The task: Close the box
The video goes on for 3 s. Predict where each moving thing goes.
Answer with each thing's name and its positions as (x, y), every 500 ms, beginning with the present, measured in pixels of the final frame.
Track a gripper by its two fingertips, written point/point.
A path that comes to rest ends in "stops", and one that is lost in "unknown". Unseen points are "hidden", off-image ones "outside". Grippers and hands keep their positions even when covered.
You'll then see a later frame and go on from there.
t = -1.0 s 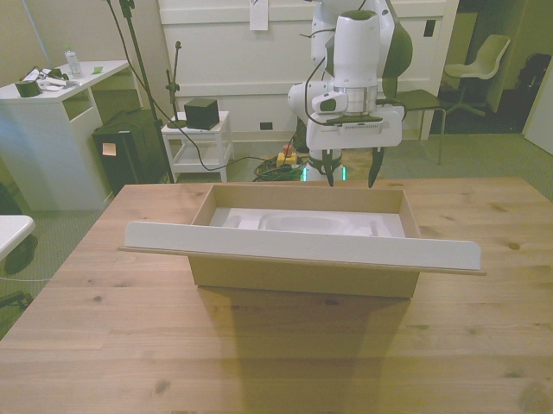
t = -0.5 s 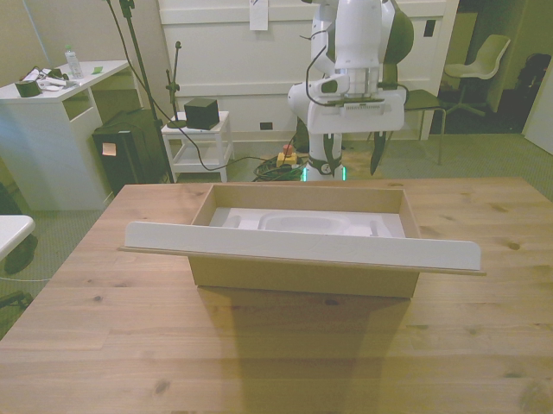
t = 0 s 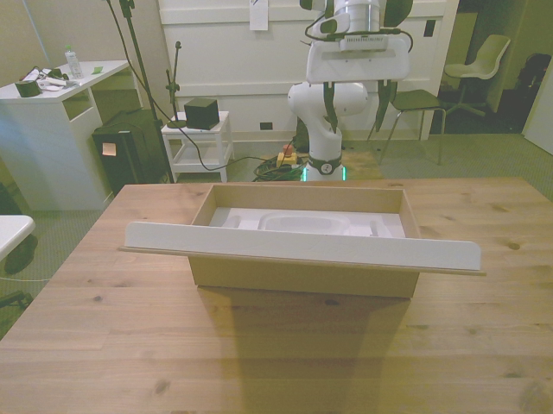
robot gripper: (335, 134)/(377, 133) (327, 111)/(374, 110) (319, 78)/(380, 80) (310, 90)/(382, 93) (301, 113)/(383, 117) (291, 189)/(377, 192) (280, 299)/(366, 301)

